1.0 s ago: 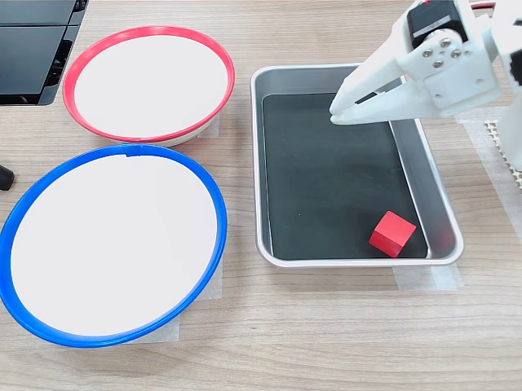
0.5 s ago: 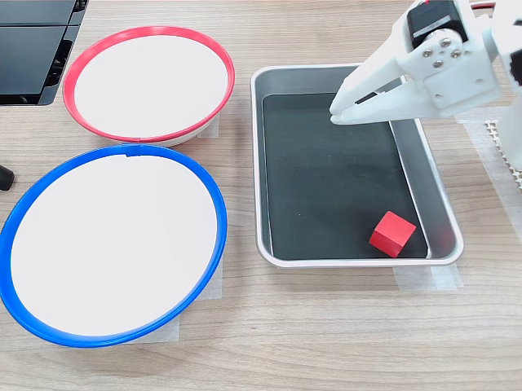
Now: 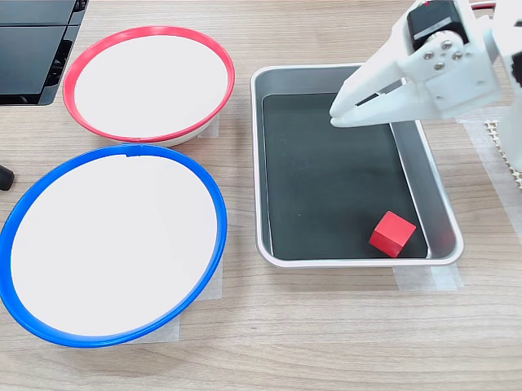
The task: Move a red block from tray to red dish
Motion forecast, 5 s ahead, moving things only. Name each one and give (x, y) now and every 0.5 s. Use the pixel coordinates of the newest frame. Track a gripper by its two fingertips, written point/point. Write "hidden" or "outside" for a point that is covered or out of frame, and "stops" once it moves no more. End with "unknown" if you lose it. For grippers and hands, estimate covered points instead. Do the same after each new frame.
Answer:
red block: (392, 234) (392, 234) (392, 234) (392, 234) (383, 230) (379, 222) (274, 99) (211, 70) (177, 87) (149, 100) (149, 100)
white robot gripper: (331, 113)/(332, 122) (386, 121)/(393, 129) (375, 160)/(405, 171) (363, 198)/(416, 213) (356, 218)/(409, 234) (357, 217)/(399, 228) (256, 92)/(294, 98) (201, 56)/(230, 60) (176, 63)/(194, 66) (148, 54)/(153, 59) (318, 108)/(318, 116)

